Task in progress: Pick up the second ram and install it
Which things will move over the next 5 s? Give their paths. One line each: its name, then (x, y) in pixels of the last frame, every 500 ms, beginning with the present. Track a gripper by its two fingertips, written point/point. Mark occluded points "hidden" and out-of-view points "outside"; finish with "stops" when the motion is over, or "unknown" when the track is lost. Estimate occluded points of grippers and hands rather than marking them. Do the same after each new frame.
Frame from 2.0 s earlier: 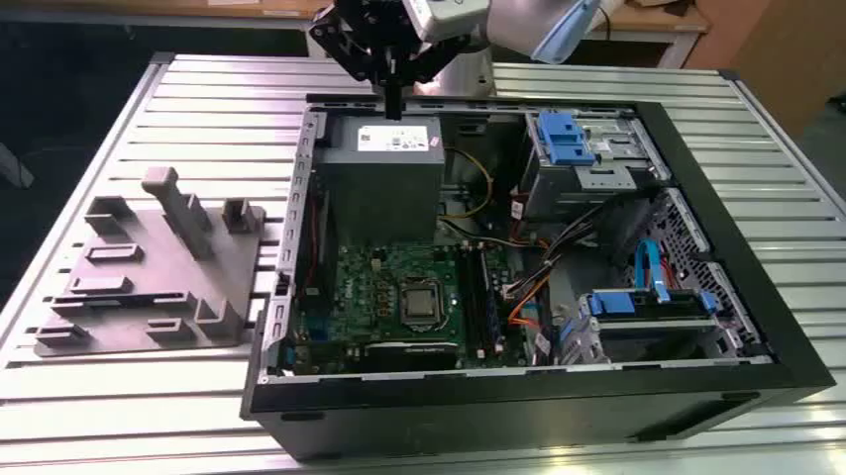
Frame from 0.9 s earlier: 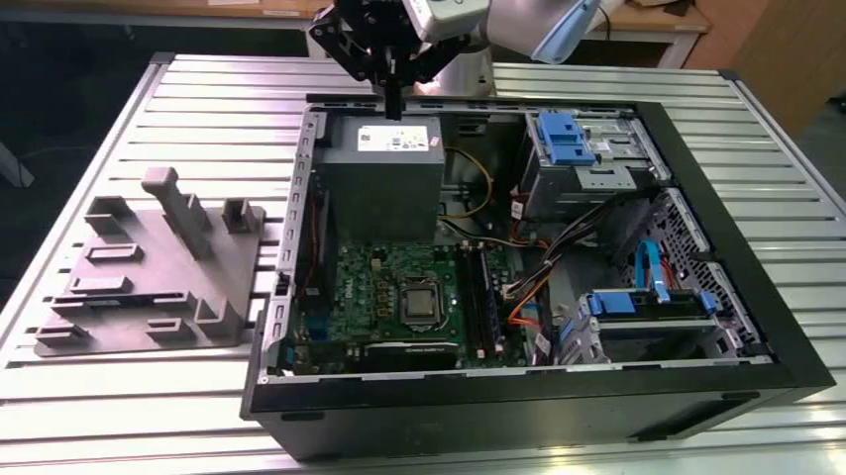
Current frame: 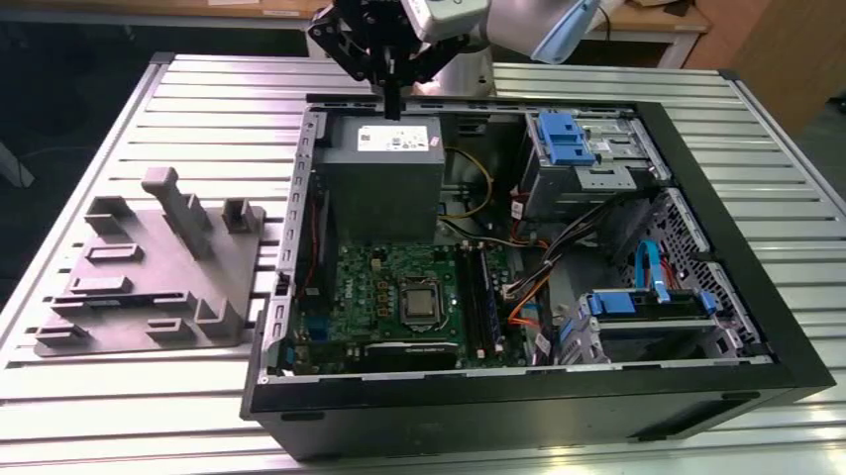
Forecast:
gripper: (395, 121)/(394, 121) (386, 121)/(386, 121) (374, 121)/(374, 121) (358, 121)/(358, 121) (342, 122)/(342, 122) (326, 122)/(325, 122) (306, 122)/(306, 122) (289, 122)/(289, 122) (272, 123)/(272, 123) (254, 123)/(254, 123) (236, 124)/(236, 124)

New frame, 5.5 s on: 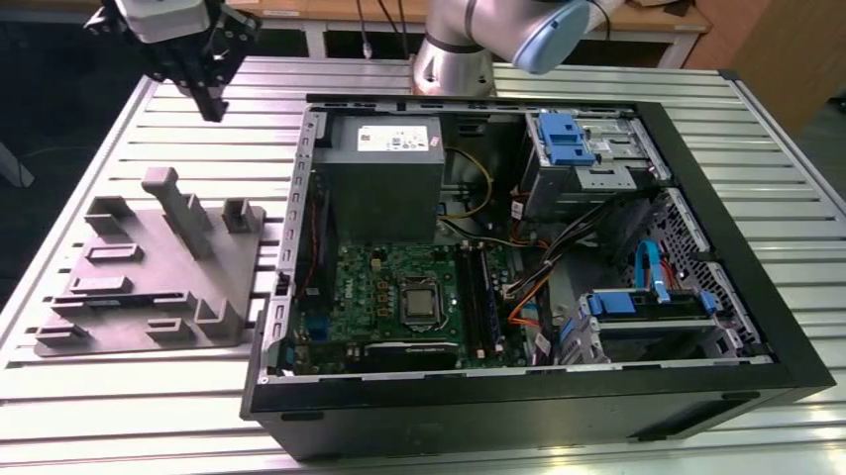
gripper: (219, 124)/(219, 124) (204, 125)/(204, 125) (188, 126)/(188, 126) (176, 128)/(175, 128) (166, 133)/(166, 133) (160, 139)/(160, 139) (155, 145)/(155, 145) (152, 151)/(152, 151) (148, 159)/(147, 159) (144, 168)/(144, 168) (140, 177)/(140, 177)

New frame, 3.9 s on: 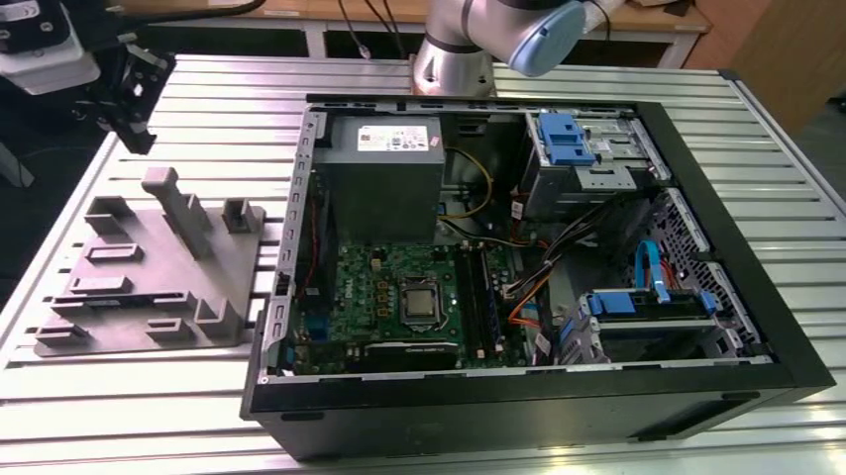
gripper: (148, 157)/(148, 157) (144, 166)/(144, 166) (141, 175)/(141, 175) (137, 184)/(137, 184) (133, 191)/(132, 191) (127, 198)/(126, 198) (120, 204)/(120, 204) (115, 210)/(115, 210) (111, 216)/(111, 216) (108, 222)/(108, 222) (105, 227)/(105, 227)

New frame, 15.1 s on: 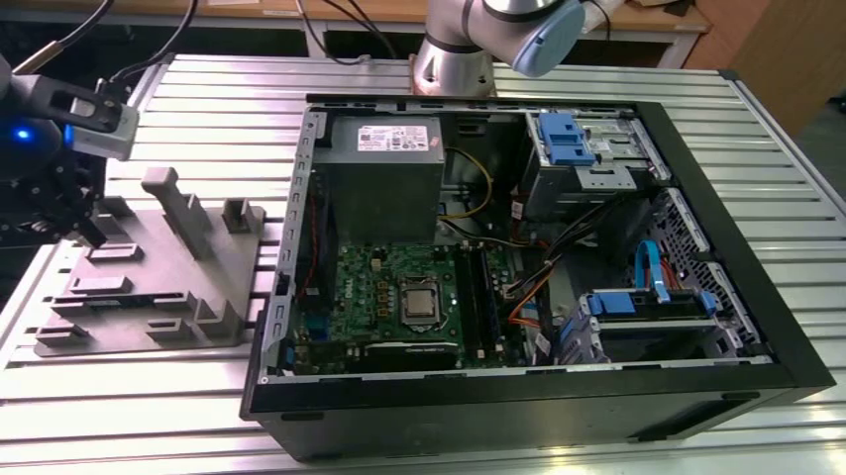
gripper: (100, 250)/(100, 250) (100, 251)/(100, 251) (100, 253)/(100, 253) (101, 255)/(101, 255) (102, 257)/(102, 257) (102, 257)/(102, 257) (104, 259)/(104, 259) (106, 264)/(106, 264) (106, 271)/(106, 271) (106, 277)/(106, 277) (109, 280)/(109, 280)

